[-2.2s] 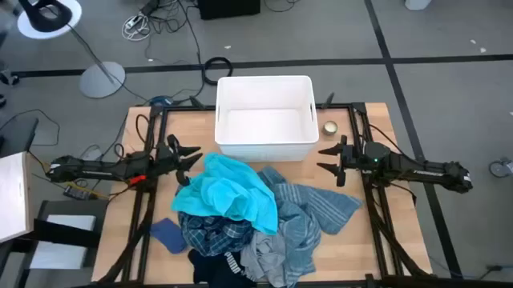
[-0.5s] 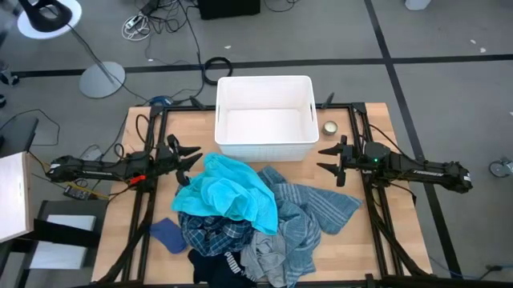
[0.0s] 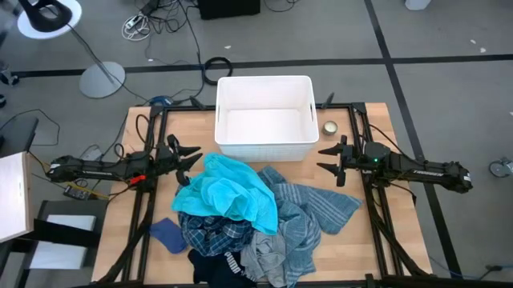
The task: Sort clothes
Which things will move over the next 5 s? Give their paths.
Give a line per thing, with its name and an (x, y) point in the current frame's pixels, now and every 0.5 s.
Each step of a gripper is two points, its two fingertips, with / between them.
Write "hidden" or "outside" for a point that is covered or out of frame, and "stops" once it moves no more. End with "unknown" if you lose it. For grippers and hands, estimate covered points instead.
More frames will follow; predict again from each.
turquoise garment: (228, 193) (228, 193) (228, 193) (228, 193) (228, 193) (228, 193) (225, 192) (227, 186) (237, 154) (269, 106) (282, 111)
robot's right gripper: (317, 163)/(318, 152) (317, 163)/(318, 152) (319, 152)/(321, 141) (319, 140)/(321, 126) (258, 170)/(258, 155) (236, 197)/(237, 179) (230, 196)/(233, 182) (232, 170)/(232, 170) (238, 85)/(238, 85) outside (275, 5)/(275, 5)

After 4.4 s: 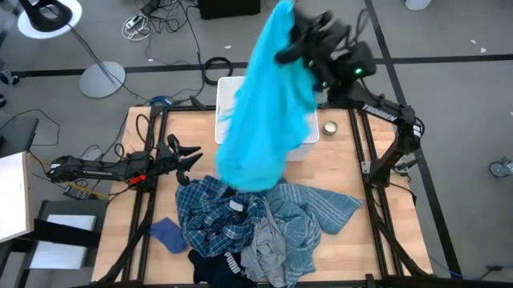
turquoise garment: (266, 104) (279, 110) (289, 116) (293, 125) (296, 134) (296, 132) (295, 131) (293, 129) (291, 126) (285, 124) (275, 122)
robot's right gripper: outside outside (267, 75)/(267, 75) (275, 120)/(278, 117) (296, 112)/(303, 108) (336, 126)/(344, 123) (316, 159)/(322, 158) (309, 155)/(310, 155) (307, 144)/(307, 144) (279, 117)/(279, 117) (255, 107)/(255, 107)

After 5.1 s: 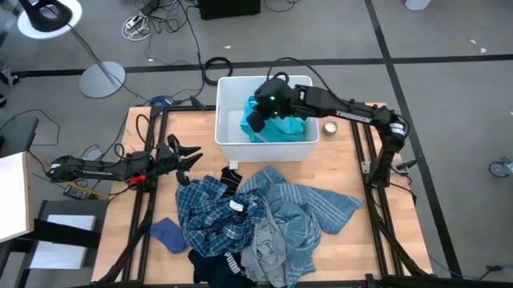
blue sock: (168, 235) (168, 235) (168, 235) (168, 235) (168, 235) (168, 235) (168, 235) (168, 235) (169, 236) (168, 238) (174, 212)
robot's left gripper: (201, 148)/(203, 154) (201, 148)/(203, 154) (201, 148)/(203, 154) (200, 148)/(200, 152) (197, 148)/(195, 151) (193, 158)/(194, 163) (183, 213)/(186, 218) (170, 237)/(173, 243) (174, 240)/(175, 247) (165, 245)/(165, 245) (167, 215)/(167, 215)
robot's right gripper: (254, 107)/(255, 107) (256, 112)/(261, 108) (272, 119)/(281, 111) (294, 127)/(305, 123) (302, 146)/(314, 141) (313, 180)/(323, 172) (328, 202)/(338, 195) (329, 208)/(339, 200) (313, 227)/(322, 222) (307, 224)/(315, 220) (312, 223)/(319, 218)

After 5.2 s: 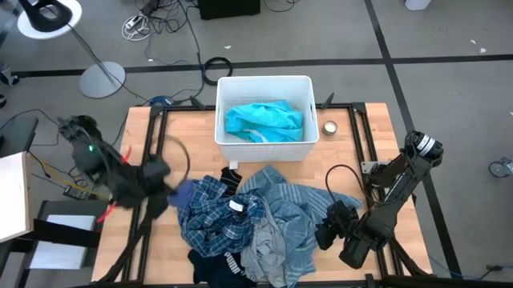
blue sock: (181, 194) (234, 134) (248, 135) (260, 135) (260, 135) (260, 135) (260, 135) (260, 135) hidden hidden hidden
blue striped cloth: (300, 214) (300, 214) (300, 214) (300, 214) (299, 214) (298, 214) (295, 208) (291, 184) (275, 128) (261, 101) (260, 122)
robot's left gripper: (179, 190)/(179, 190) (230, 131)/(230, 131) (254, 103)/(255, 104) (244, 107)/(247, 111) (220, 132)/(224, 136) (220, 175)/(222, 179) (215, 200)/(216, 205) (212, 201)/(212, 206) (210, 200)/(210, 205) (210, 199)/(211, 205) (213, 186)/(214, 191)
robot's right gripper: (317, 225)/(323, 221) (322, 224)/(326, 219) (324, 223)/(327, 217) (320, 219)/(324, 213) (306, 221)/(315, 208) (296, 215)/(304, 205) (297, 201)/(297, 201) (290, 156)/(290, 156) (279, 58)/(279, 58) (277, 0)/outside (258, 62)/(258, 62)

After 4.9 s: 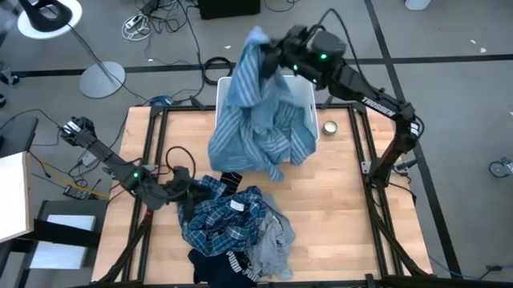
blue striped cloth: (260, 117) (261, 144) (261, 144) (261, 143) (261, 142) (261, 142) (260, 141) (255, 138) (251, 132) (254, 129) (256, 134)
robot's left gripper: (213, 189)/(214, 194) (212, 177)/(214, 181) (213, 176)/(214, 180) (213, 181)/(215, 185) (212, 186)/(214, 190) (206, 183)/(209, 187) (208, 185)/(210, 189) (209, 194)/(211, 198) (209, 193)/(210, 196) stops
robot's right gripper: (257, 40)/(257, 40) (263, 116)/(264, 114) (262, 134)/(269, 128) (267, 117)/(276, 110) (296, 132)/(305, 123) (308, 169)/(319, 162) (270, 181)/(277, 171) (243, 164)/(246, 159) (228, 111)/(228, 110) (263, 88)/(263, 88) (258, 124)/(261, 122)

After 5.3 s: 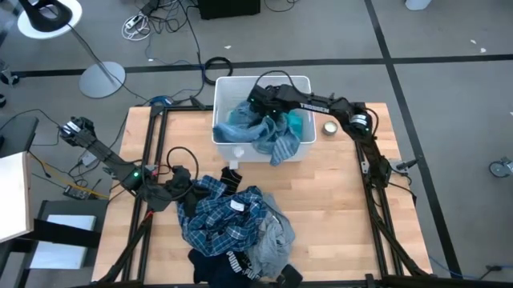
turquoise garment: (265, 122) (269, 122) (269, 122) (269, 122) (271, 122) stops
blue striped cloth: (257, 131) (266, 130) (267, 129) (267, 129) (269, 121) (274, 121) stops
white plastic basket: (264, 118) (269, 118) (269, 118) (269, 118) (272, 118) (277, 118) stops
robot's left gripper: (210, 191)/(211, 194) (210, 191)/(212, 194) (210, 191)/(211, 194) (210, 193)/(211, 196) (210, 194)/(211, 197) (210, 194)/(211, 197) (209, 197)/(210, 200) (209, 197)/(210, 200) (209, 197)/(210, 201) (209, 200)/(209, 205) (208, 203)/(208, 208)
robot's right gripper: (260, 129)/(267, 123) (269, 119)/(276, 113) (276, 99)/(284, 95) (273, 133)/(282, 130) (287, 143)/(294, 140) (284, 129)/(290, 126) (275, 102)/(281, 99) (286, 112)/(292, 107) (285, 175)/(291, 168) (279, 239)/(281, 232) (269, 227)/(271, 220)

